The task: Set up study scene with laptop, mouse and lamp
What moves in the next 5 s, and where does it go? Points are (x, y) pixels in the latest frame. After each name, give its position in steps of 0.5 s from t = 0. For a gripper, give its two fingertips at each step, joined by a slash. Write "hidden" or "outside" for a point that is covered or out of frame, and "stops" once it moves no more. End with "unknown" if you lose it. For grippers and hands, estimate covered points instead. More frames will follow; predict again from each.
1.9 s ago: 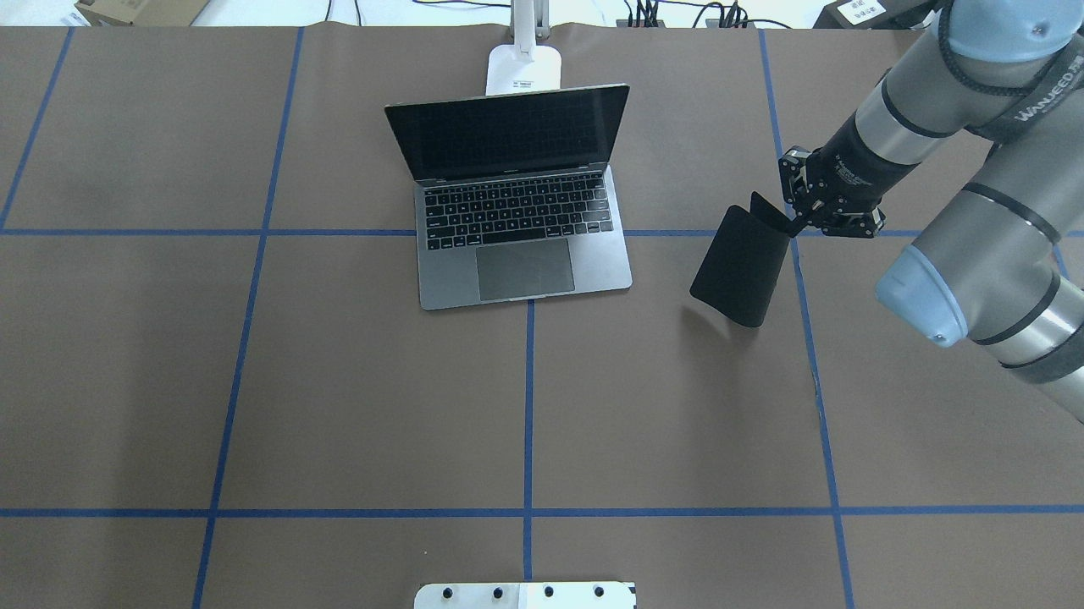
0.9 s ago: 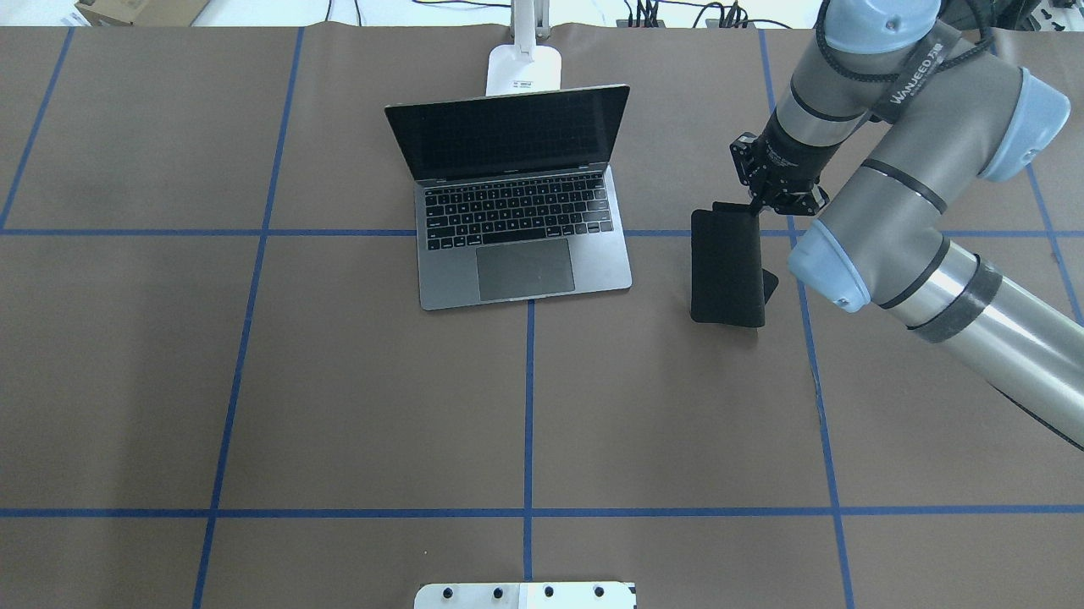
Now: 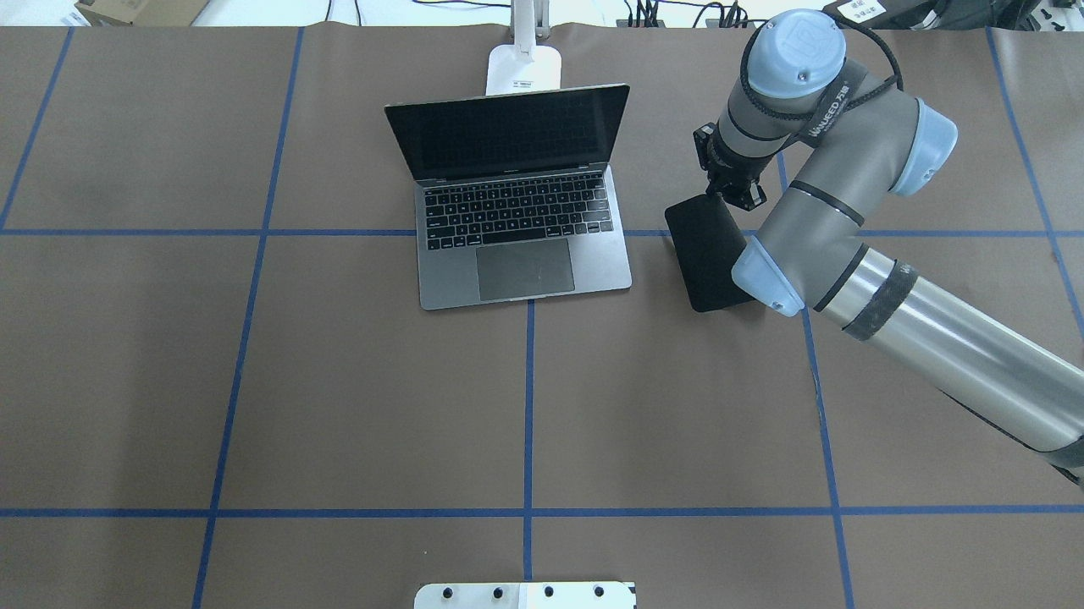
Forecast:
black mouse pad: (716, 250) (696, 259) (697, 261) (720, 249) (707, 254) (686, 270) (697, 272) stops
robot's right gripper: (714, 191)/(714, 191) (682, 204)/(682, 204) (701, 201)/(701, 201) (730, 190)/(730, 190) (709, 193)/(709, 193) (669, 216)/(669, 216) (669, 208)/(679, 227) (682, 181)/(719, 226) (720, 180)/(779, 201) (807, 179)/(873, 183) (938, 188)/(1007, 177)

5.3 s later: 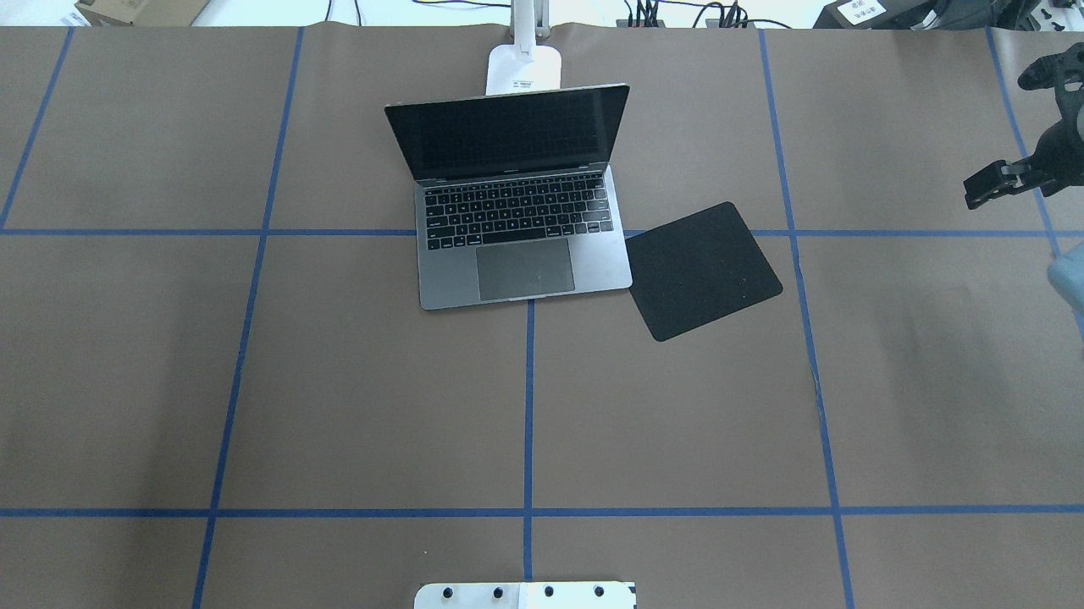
robot's right gripper: (972, 200)/(1041, 187) (982, 204)/(1052, 192) (984, 206)/(1054, 193) (995, 210)/(1065, 196) outside outside outside stops

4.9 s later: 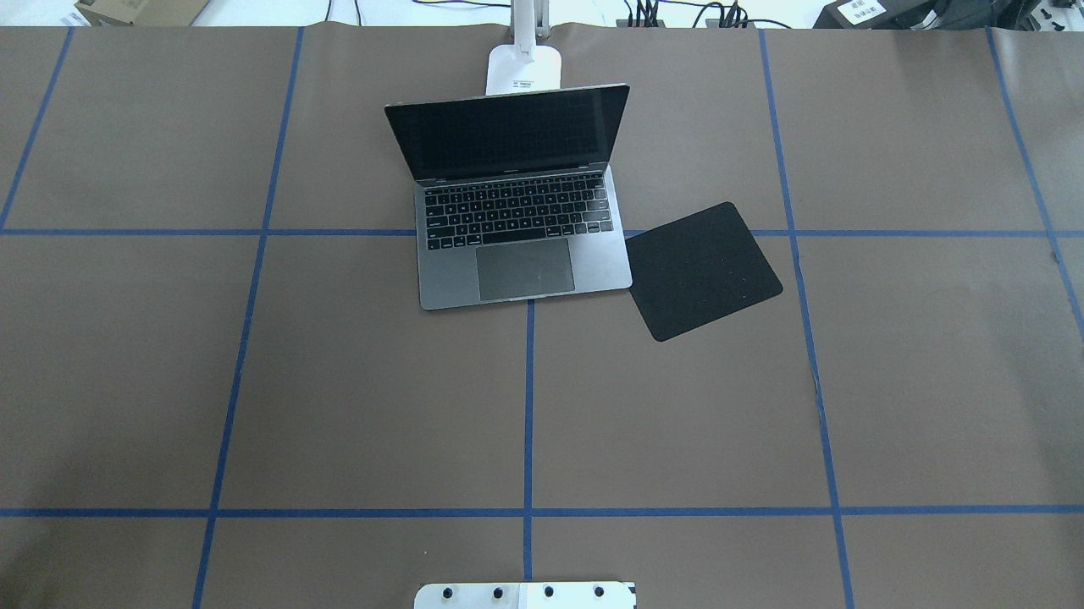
white computer mouse: hidden hidden hidden hidden hidden hidden (112, 579) (167, 548) (286, 485) (410, 422) (503, 371)
robot's left gripper: outside outside outside outside outside outside outside (145, 561)/(188, 564) (265, 490)/(311, 491) (394, 423)/(440, 422) (499, 372)/(545, 370)

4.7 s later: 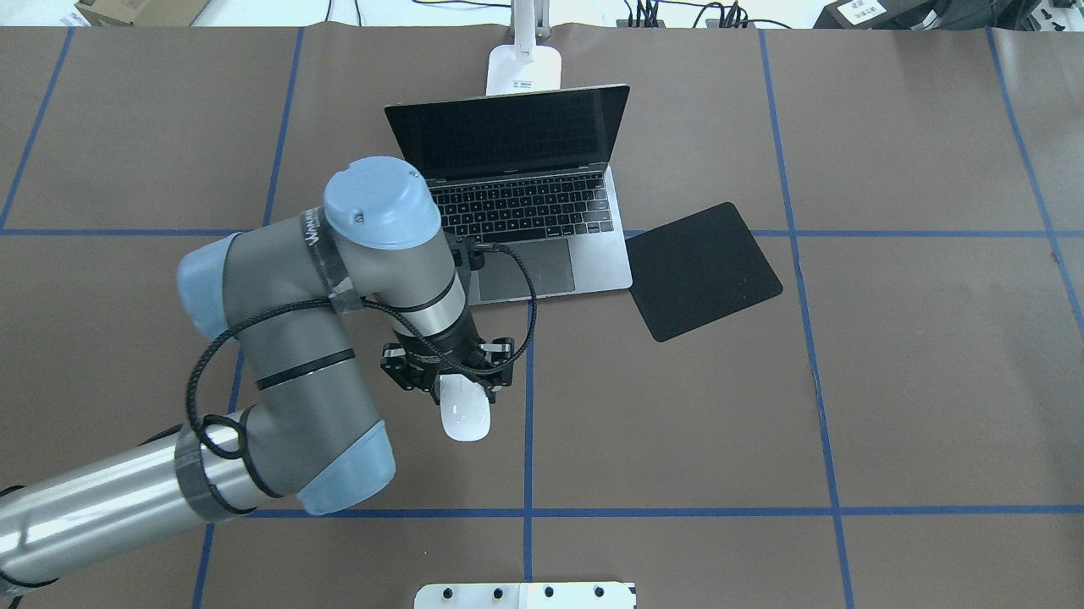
white computer mouse: (464, 394) (537, 350) (611, 307) (664, 270) (670, 251) (677, 265) (682, 279) (679, 281) stops
robot's left gripper: (446, 397)/(492, 396) (546, 351)/(591, 348) (607, 309)/(649, 303) (647, 279)/(689, 271) (648, 261)/(688, 253) (659, 271)/(699, 263) (663, 282)/(703, 275) (656, 283)/(706, 273) (654, 282)/(713, 270) (657, 279)/(718, 268) (631, 278)/(695, 271)

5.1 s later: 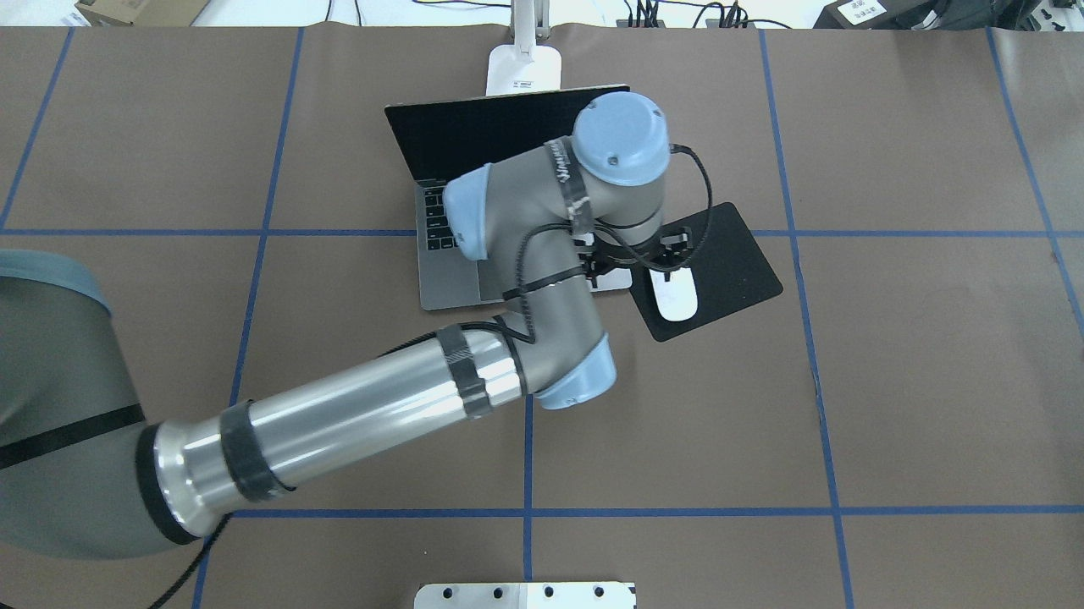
robot's left gripper: (603, 279)/(668, 273) (415, 250)/(480, 252) (164, 214)/(223, 233) outside outside outside outside outside outside outside outside

